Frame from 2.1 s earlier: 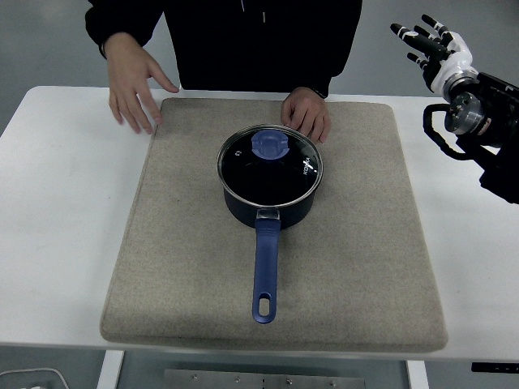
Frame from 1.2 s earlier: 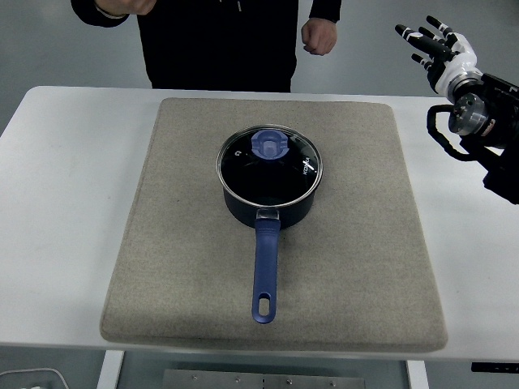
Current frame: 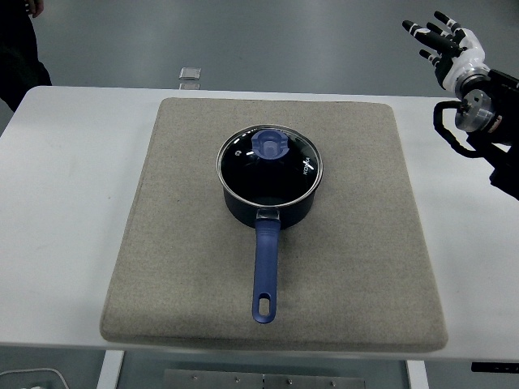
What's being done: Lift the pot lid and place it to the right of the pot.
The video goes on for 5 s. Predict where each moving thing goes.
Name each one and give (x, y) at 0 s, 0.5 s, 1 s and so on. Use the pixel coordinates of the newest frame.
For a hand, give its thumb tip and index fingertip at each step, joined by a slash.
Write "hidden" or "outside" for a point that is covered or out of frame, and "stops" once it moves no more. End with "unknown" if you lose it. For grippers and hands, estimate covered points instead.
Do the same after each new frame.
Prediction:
human hand on the right: (32, 12)/(36, 15) (22, 7)/(27, 11) outside outside outside outside outside outside outside outside outside
white and black robot hand: (405, 23)/(435, 14) (407, 25)/(439, 10) (387, 25)/(409, 1) outside outside outside (351, 104)/(301, 49) (341, 123)/(284, 76) (327, 144)/(270, 105) (319, 162)/(263, 127) (318, 167)/(261, 134)

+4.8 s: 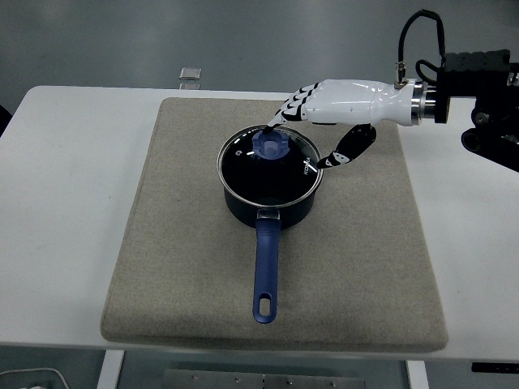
glass lid with blue knob: (270, 165) (270, 165) (270, 165) (270, 165) (270, 165) (270, 165) (270, 165) (276, 168) (279, 170) (278, 166) (284, 139)
white and black robot hand: (319, 166)/(264, 132) (316, 169)/(256, 138) (303, 163)/(241, 132) (295, 161)/(233, 130) (296, 165)/(237, 134) (297, 169)/(243, 138) (297, 170)/(248, 142) (296, 171)/(255, 147) (296, 172)/(257, 151) (295, 166)/(254, 148) (293, 139)/(260, 125)

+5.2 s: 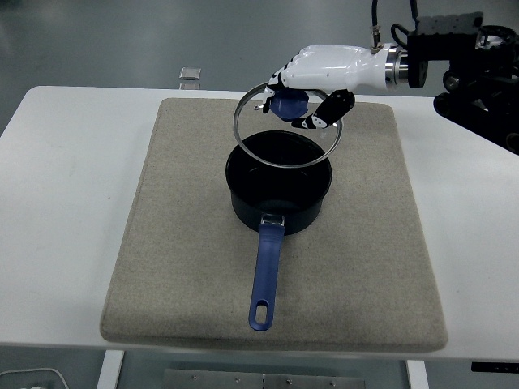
glass lid with blue knob: (288, 124) (344, 100) (382, 113) (398, 138) (400, 152) (388, 154) (376, 150) (370, 150) (365, 153) (358, 155) (358, 155)
white and black robot hand: (293, 124)/(264, 112) (346, 100)/(323, 86) (383, 112)/(362, 98) (398, 136)/(378, 122) (400, 150)/(380, 137) (389, 152)/(369, 138) (377, 148)/(358, 133) (372, 148)/(353, 132) (370, 152)/(349, 129) (374, 155)/(344, 109) (378, 131)/(351, 82)

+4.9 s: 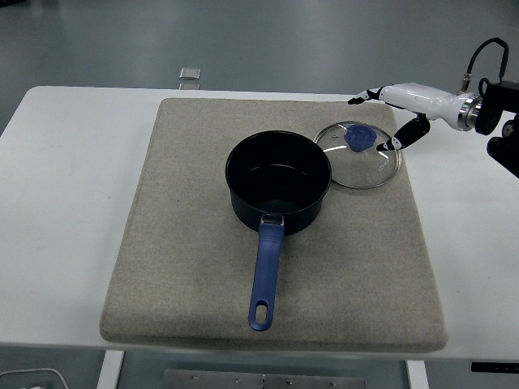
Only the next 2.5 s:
white and black robot hand: (378, 148)/(349, 102) (377, 70)/(359, 10) outside (453, 0)/(482, 0) (425, 32)/(457, 16) (420, 42)/(450, 27)

